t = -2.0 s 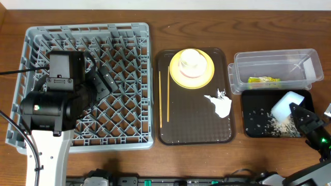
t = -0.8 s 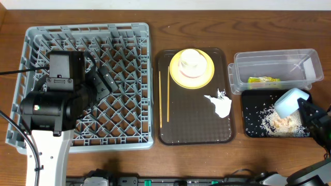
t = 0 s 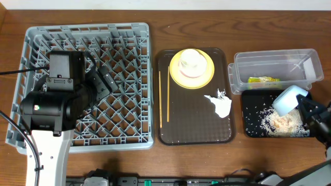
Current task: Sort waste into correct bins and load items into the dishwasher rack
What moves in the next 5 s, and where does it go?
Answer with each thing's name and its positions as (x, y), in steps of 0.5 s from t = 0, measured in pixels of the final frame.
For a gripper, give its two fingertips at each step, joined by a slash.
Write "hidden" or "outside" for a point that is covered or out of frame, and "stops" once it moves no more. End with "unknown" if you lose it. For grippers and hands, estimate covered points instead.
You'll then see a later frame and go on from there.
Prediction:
light blue bowl: (290, 100) (247, 88) (198, 106) (197, 112) (194, 112) stops
crumpled white napkin: (220, 104) (220, 104) (220, 104) (220, 104) hidden hidden hidden (220, 104) (220, 104) (220, 104) (234, 73)
robot's right gripper: (298, 95)/(298, 95) (242, 84)/(242, 84) (182, 113)/(182, 113) (180, 117)/(183, 116) (181, 112)/(194, 107) (206, 102)/(218, 100) (214, 107)/(227, 104) (213, 103)/(228, 101) (216, 103)/(229, 101) (219, 103)/(223, 102) (223, 85)/(223, 85)

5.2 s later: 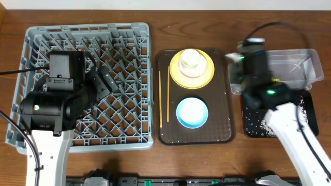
crumpled white napkin: (240, 61) (292, 59) (277, 76) stops
robot's left gripper: (85, 95)/(110, 80) (85, 95)/(110, 80) (85, 95)/(110, 80) (85, 95)/(110, 80) (85, 95)/(110, 80) (85, 95)/(110, 80) (95, 81)/(108, 72) (134, 97)/(135, 97) (155, 97)/(165, 98) (165, 95)/(171, 96) (172, 107)/(177, 108)
robot's right gripper: (245, 62)/(245, 62) (293, 64)/(293, 64) (276, 57)/(298, 68) (264, 43)/(288, 50) (258, 43)/(281, 48) stops

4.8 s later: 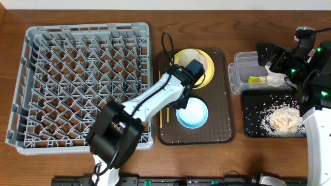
light blue bowl: (192, 113) (200, 116) (203, 117) stops
wooden chopstick: (168, 94) (168, 94) (168, 94) (168, 94) (168, 94) (168, 94) (169, 94) (167, 86) (157, 67) (143, 70) (143, 80)
yellow plate: (192, 69) (192, 69) (192, 69) (192, 69) (192, 69) (192, 69) (197, 69) (201, 69) stops
small pink dish: (192, 66) (192, 66) (192, 66) (192, 66) (192, 66) (192, 66) (198, 66) (202, 66) stops
white cup: (190, 59) (190, 59) (190, 59) (190, 59) (190, 59) (190, 59) (195, 60) (199, 60) stops
robot's left gripper: (166, 101)/(172, 103) (180, 109)/(185, 111) (170, 97)/(176, 100) (163, 90)/(169, 92) (165, 96)/(170, 97) (166, 95)/(171, 97) (168, 96)/(169, 96) (166, 85)/(167, 85) (151, 70)/(151, 70) (141, 73)/(142, 73) (142, 79)/(142, 79)

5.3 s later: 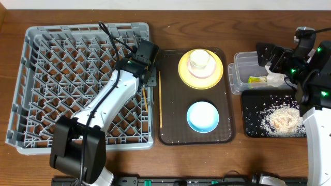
robot's left gripper: (138, 78)/(145, 78) (143, 73)/(144, 73) (158, 88)/(159, 88) (155, 92)/(156, 92) (157, 92)/(158, 92) (160, 93)/(160, 93) (159, 92)/(160, 92) (158, 95)/(159, 95) stops

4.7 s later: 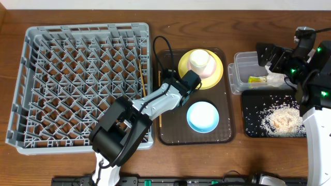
wooden chopstick: (160, 99) (160, 99) (160, 99) (160, 99) (160, 99) (161, 99) (162, 99) (163, 100) (167, 100) (173, 99) (174, 99)
robot's left gripper: (158, 94)/(158, 94) (158, 94)/(158, 94) (160, 96)/(161, 96) (160, 93)/(161, 93) (160, 93)/(160, 93) (159, 96)/(159, 96) (158, 95)/(158, 95) (159, 97)/(159, 97) (162, 98)/(164, 98) (165, 96)/(170, 96) (170, 94)/(177, 95)

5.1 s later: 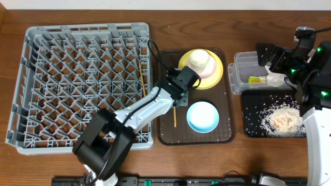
wooden chopstick: (174, 99) (174, 99) (165, 87) (156, 76) (144, 74) (142, 80) (140, 86) stops
robot's left gripper: (170, 95)/(177, 96) (171, 99)/(175, 99) (173, 99)/(173, 99) (161, 78)/(162, 78) (136, 77)/(136, 77) (139, 81)/(139, 81) (134, 79)/(144, 78) (146, 76)/(155, 76) (187, 50)/(189, 50) (205, 57)/(211, 59) (206, 55)/(212, 56)

